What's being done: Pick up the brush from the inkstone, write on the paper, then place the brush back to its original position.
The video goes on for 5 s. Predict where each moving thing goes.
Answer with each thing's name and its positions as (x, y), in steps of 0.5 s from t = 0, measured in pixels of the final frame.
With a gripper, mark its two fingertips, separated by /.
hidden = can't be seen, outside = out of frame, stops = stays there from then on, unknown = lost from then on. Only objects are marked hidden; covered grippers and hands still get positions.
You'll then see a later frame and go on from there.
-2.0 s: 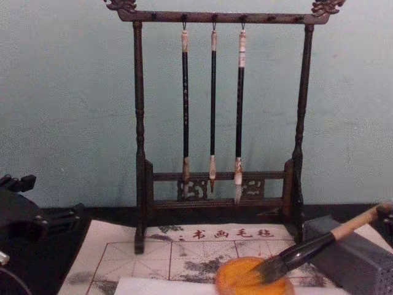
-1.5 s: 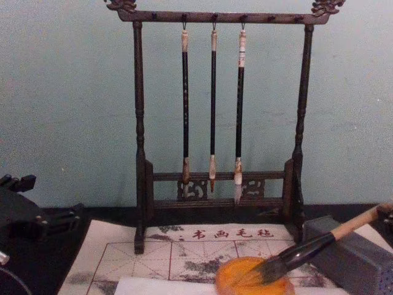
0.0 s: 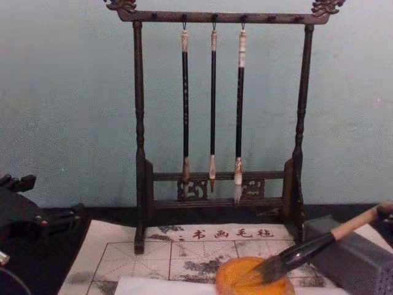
right gripper: (380, 210)/(391, 230) (381, 211)/(392, 230) (388, 201)/(392, 226) (386, 197)/(392, 224) (385, 193)/(392, 221) (382, 189)/(392, 219) (379, 188)/(392, 218) (376, 186)/(392, 217) stops

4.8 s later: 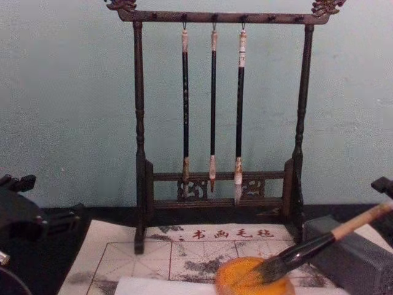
large calligraphy brush with wooden handle: (313, 246) (313, 246) (313, 246) (313, 246) (313, 244) (316, 236) (319, 228) (327, 231) (340, 243) (352, 255) (355, 265)
right gripper: (374, 185)/(392, 216) (374, 185)/(392, 216) (375, 187)/(392, 216) (376, 194)/(392, 216) (379, 202)/(389, 212) (383, 197)/(391, 207) (387, 191)/(392, 202) outside outside outside outside

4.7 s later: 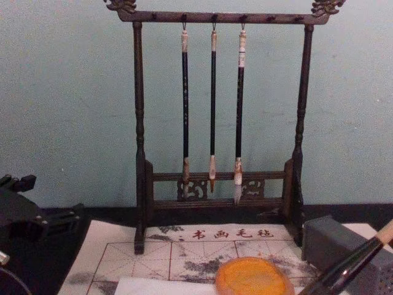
large calligraphy brush with wooden handle: (357, 259) (353, 268) (349, 276) (349, 280) (353, 281) (365, 279) (376, 277) (385, 275) (392, 254) (392, 241) (387, 235)

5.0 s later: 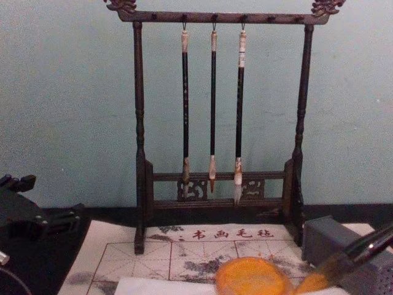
large calligraphy brush with wooden handle: (387, 235) (360, 224) (337, 227) (322, 230) (316, 235) (312, 239) (311, 241) (311, 240) (312, 239) (313, 240) (314, 242)
right gripper: outside outside outside (388, 192)/(391, 203) (380, 197)/(388, 208) (375, 201)/(384, 212) (374, 202)/(383, 213) (375, 200)/(384, 211) (376, 196)/(384, 207) (376, 196)/(386, 207) (377, 197)/(387, 209)

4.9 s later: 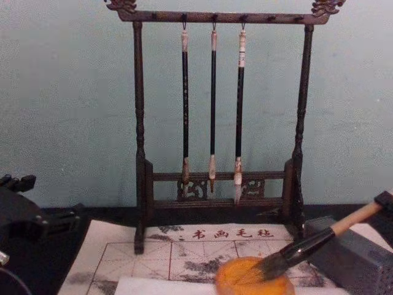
right gripper: (377, 198)/(387, 209) (376, 196)/(389, 211) (375, 194)/(392, 212) (373, 189)/(392, 214) (374, 181)/(392, 212) (380, 185)/(392, 215) (385, 197)/(392, 225) outside outside outside outside

